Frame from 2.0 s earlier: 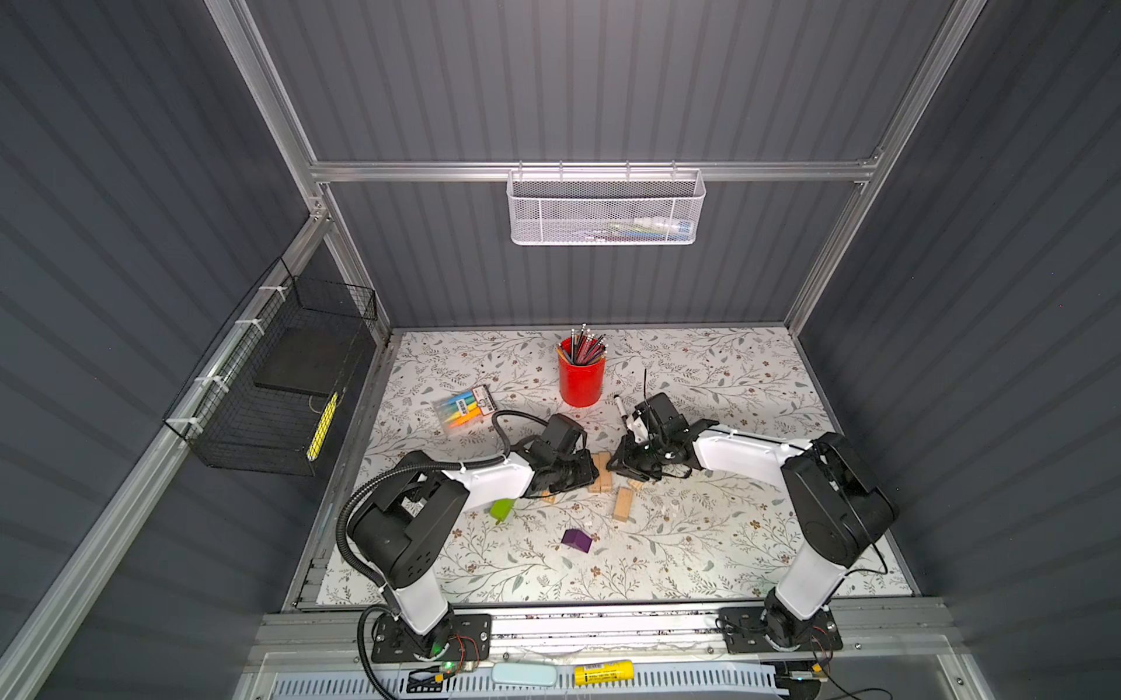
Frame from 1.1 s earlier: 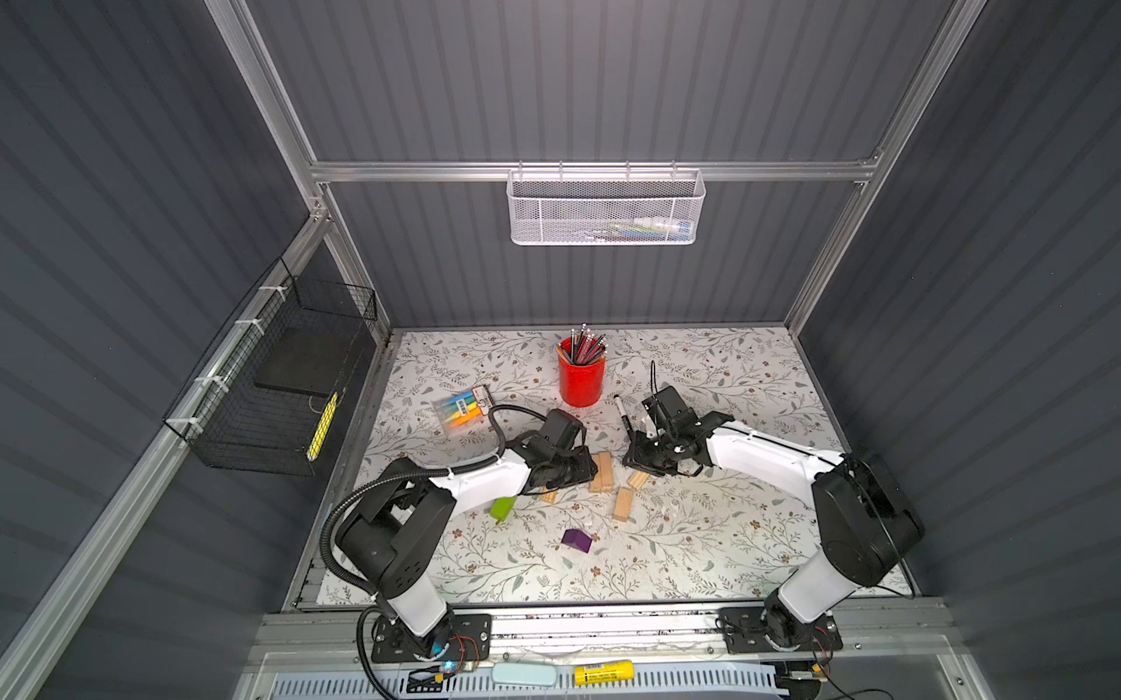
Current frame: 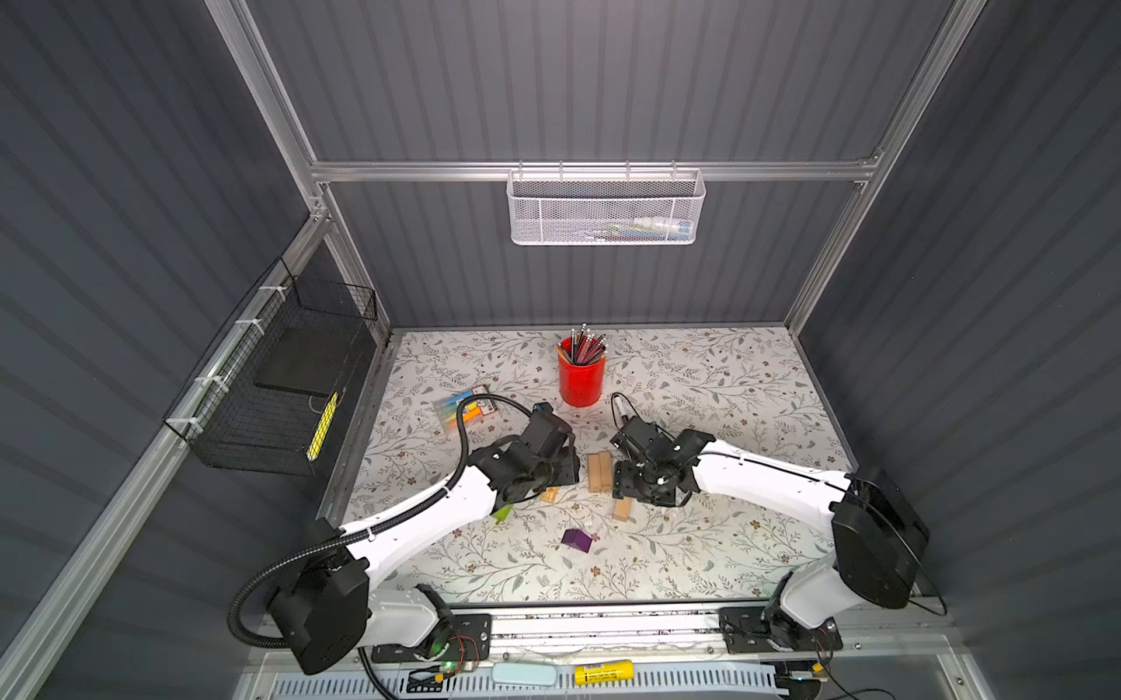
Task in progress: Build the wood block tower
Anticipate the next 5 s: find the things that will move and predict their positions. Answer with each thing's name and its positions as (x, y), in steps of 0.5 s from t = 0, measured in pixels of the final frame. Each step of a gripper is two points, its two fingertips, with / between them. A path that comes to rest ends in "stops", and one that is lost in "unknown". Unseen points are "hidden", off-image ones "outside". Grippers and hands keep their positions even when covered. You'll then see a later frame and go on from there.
plain wooden plank block: (624, 504) (624, 504) (624, 504) (619, 488) (609, 471) stops
robot's left gripper: (555, 465)/(579, 463) (539, 468)/(566, 466) (537, 468)/(565, 465) (535, 466)/(563, 462) (520, 462)/(550, 457) (514, 461)/(545, 455) (513, 462)/(544, 456) (513, 462)/(544, 456) (512, 463)/(544, 456) (508, 467)/(543, 461) (495, 482)/(536, 479)
robot's right gripper: (615, 489)/(649, 495) (606, 497)/(634, 503) (610, 498)/(628, 501) (617, 484)/(631, 486) (597, 460)/(610, 461) (591, 458)/(604, 459) (592, 459)/(606, 459) (592, 460)/(605, 461) (589, 461)/(608, 461) (589, 450)/(622, 452) (601, 472)/(642, 473)

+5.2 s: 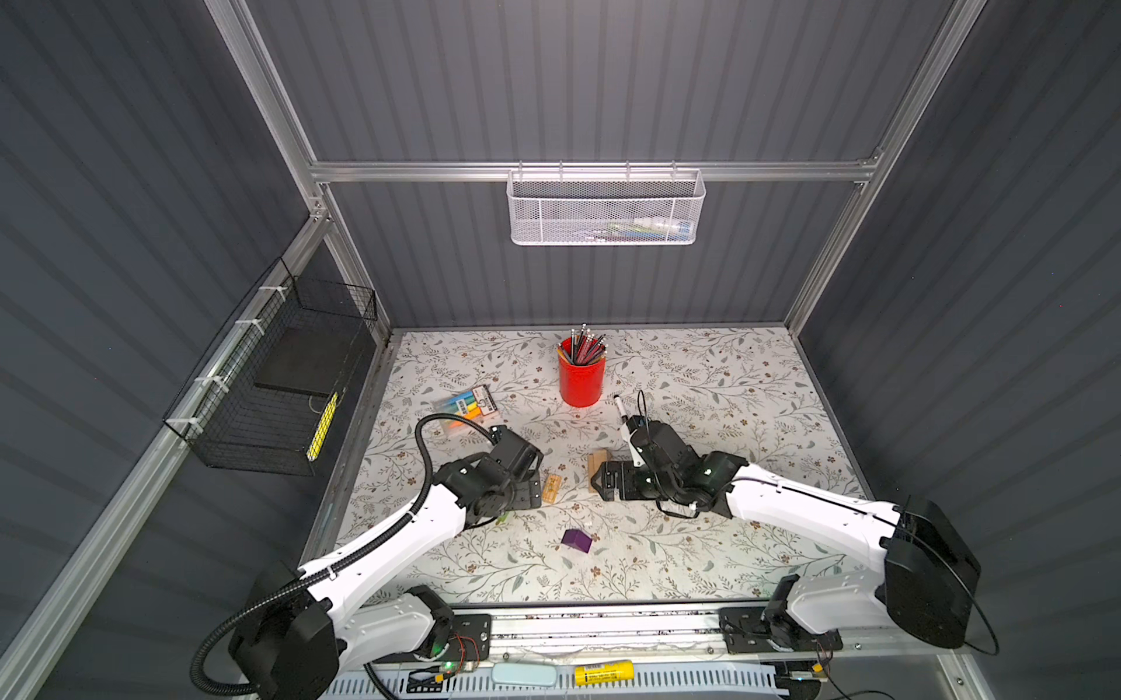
robot's left gripper: (489, 491)/(532, 488) (488, 505)/(526, 499) (499, 507)/(525, 503) (501, 510)/(519, 508) (502, 509)/(516, 507) (501, 500)/(515, 497) (530, 471)/(545, 470) (574, 463)/(588, 462) (597, 459)/(611, 458) stops
robot's right gripper: (592, 482)/(631, 481) (585, 480)/(622, 479) (585, 478)/(622, 478) (584, 476)/(621, 476) (582, 475)/(619, 474) (585, 476)/(623, 476) (599, 469)/(637, 471) (640, 458)/(676, 468) stops

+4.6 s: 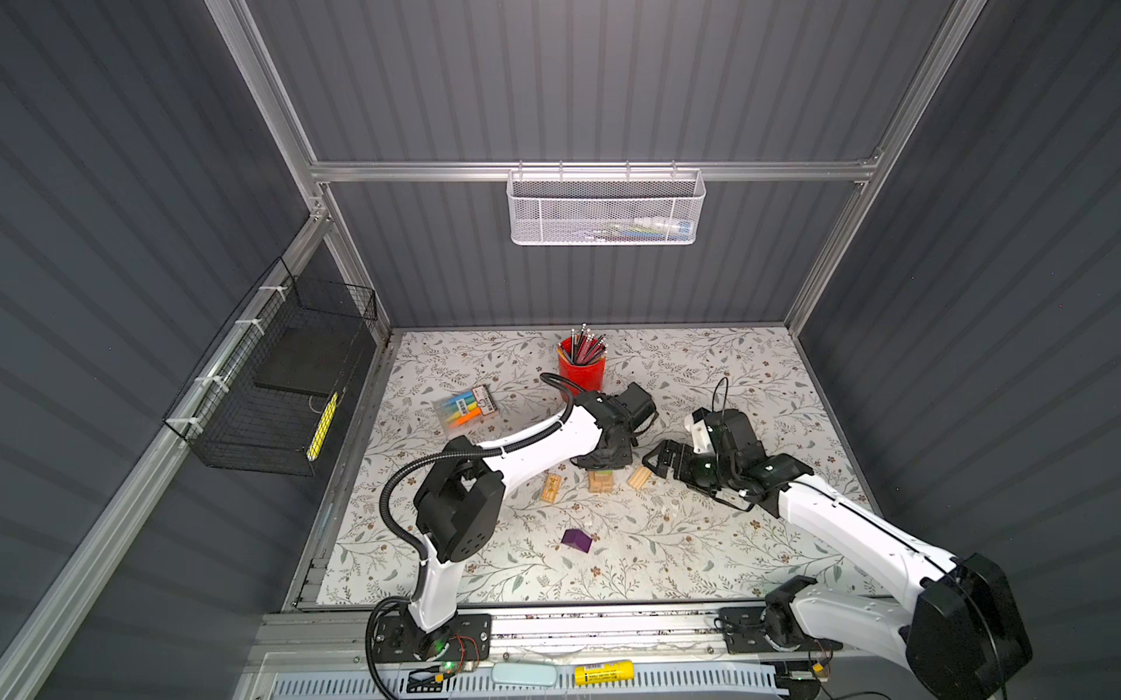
robot's left gripper: (597, 463)/(611, 461) (595, 467)/(609, 466) (596, 466)/(609, 466) (596, 464)/(610, 463) (596, 465)/(610, 464) (596, 464)/(610, 464) (592, 464)/(614, 463) (573, 444)/(609, 441) (529, 445)/(576, 441) (518, 448)/(566, 444) (514, 445)/(562, 441)
robot's right gripper: (643, 461)/(677, 475) (643, 462)/(676, 477) (643, 462)/(676, 477) (643, 461)/(677, 476) (644, 461)/(677, 476) (644, 461)/(677, 476) (645, 462)/(678, 477) (648, 463)/(685, 477) (636, 470)/(673, 480) (630, 470)/(658, 480) (627, 469)/(654, 478)

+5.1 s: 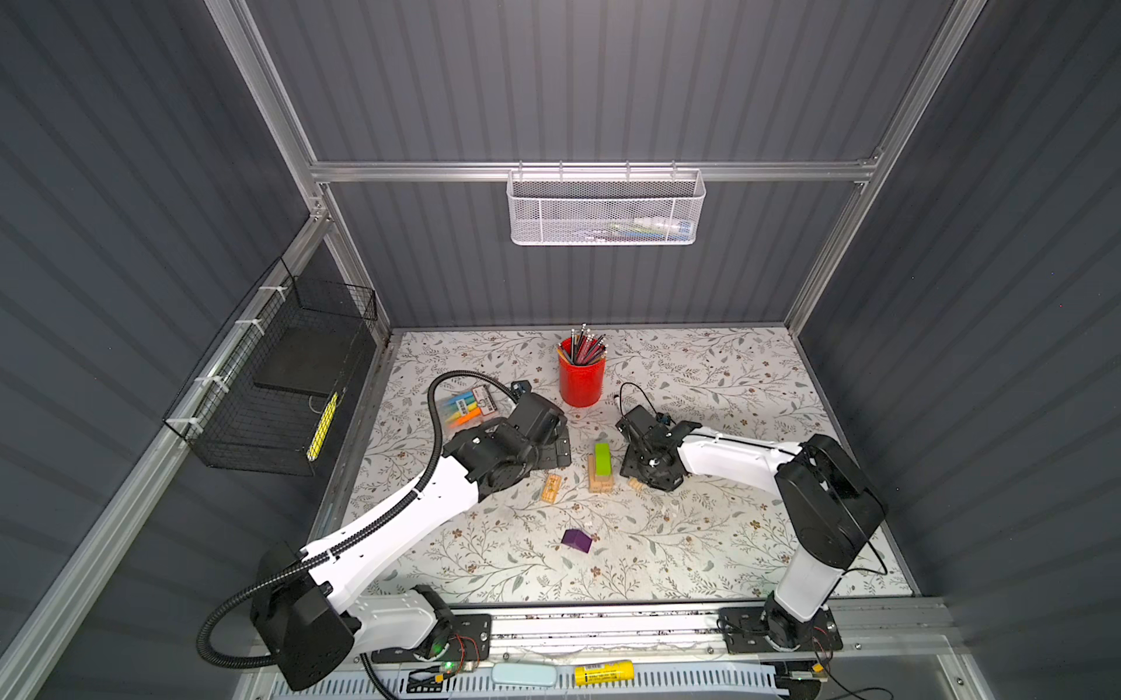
small pale wooden block: (639, 476) hidden hidden (648, 483) (650, 483) (653, 476) (644, 446) (616, 442) (604, 448) stops
robot's left gripper: (514, 445)/(562, 441) (516, 446)/(564, 443) (517, 447)/(565, 444) (517, 448)/(565, 444) (518, 447)/(566, 444) (516, 446)/(564, 442) (506, 452)/(554, 445) (493, 457)/(541, 446) stops
robot's right gripper: (627, 469)/(654, 478) (636, 480)/(660, 487) (636, 482)/(657, 485) (638, 478)/(655, 478) (639, 479)/(652, 479) (644, 467)/(657, 468) (632, 434)/(647, 435) (600, 433)/(614, 432) (593, 444)/(608, 444) stops

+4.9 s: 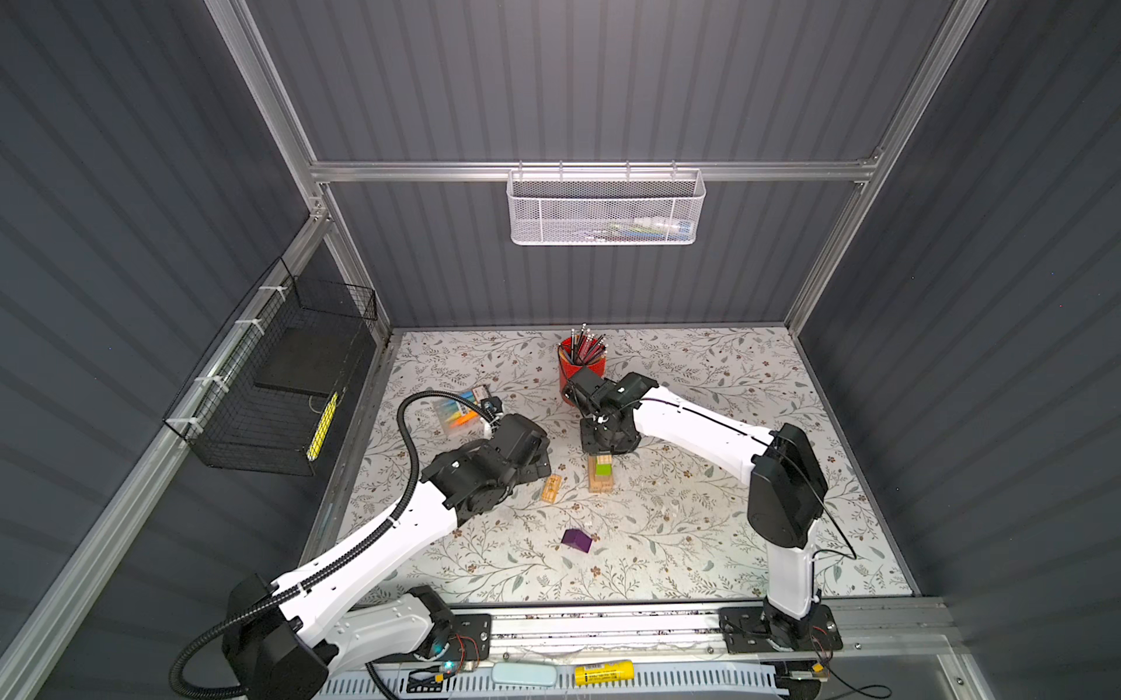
robot's left gripper: (490, 460)/(538, 450) (490, 461)/(538, 450) (490, 461)/(538, 450) (490, 461)/(538, 450) (490, 461)/(538, 450) (490, 461)/(539, 452) (503, 466)/(551, 467) (526, 475)/(563, 480) (538, 482)/(564, 486) stops
robot's right gripper: (594, 449)/(608, 448) (594, 449)/(607, 449) (591, 451)/(610, 450) (589, 456)/(608, 455) (589, 456)/(608, 455) (584, 452)/(615, 450) (603, 454)/(648, 452) (616, 470)/(658, 469) stops

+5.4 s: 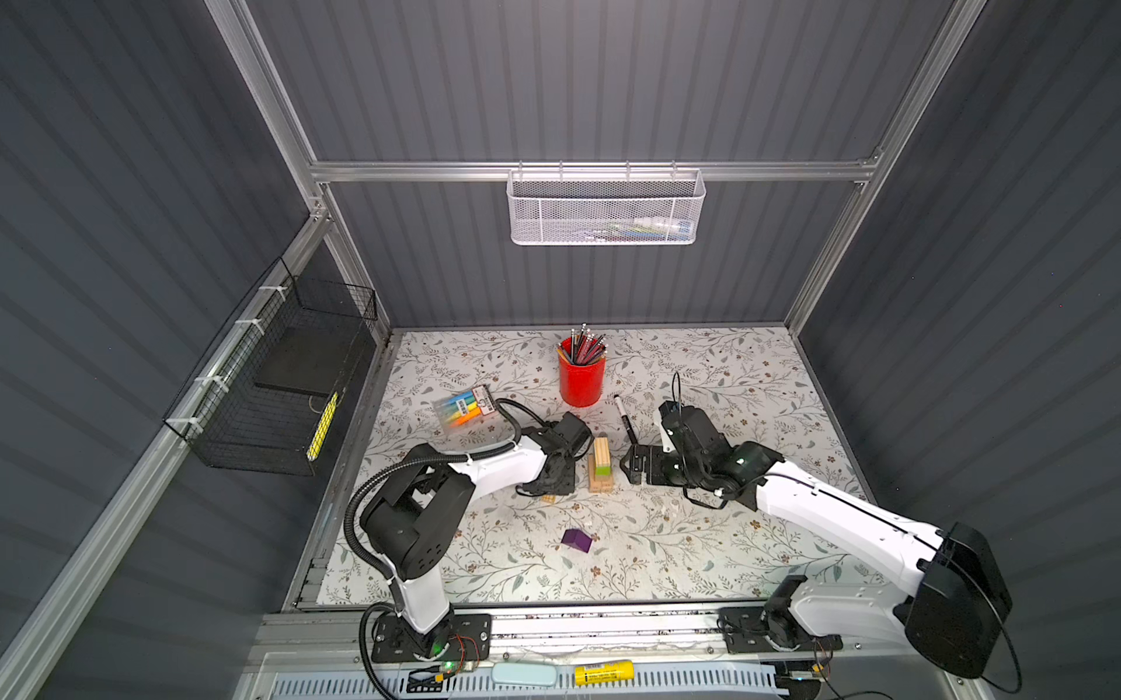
small orange wooden block: (552, 490) (552, 490) (549, 492) (557, 475) (581, 448) (600, 440) stops
robot's left gripper: (545, 486)/(561, 486) (546, 488)/(562, 488) (547, 489)/(559, 489) (546, 472)/(559, 470) (580, 435)/(594, 434) (591, 437)/(605, 437) (594, 443)/(608, 443) (594, 447)/(608, 446) stops

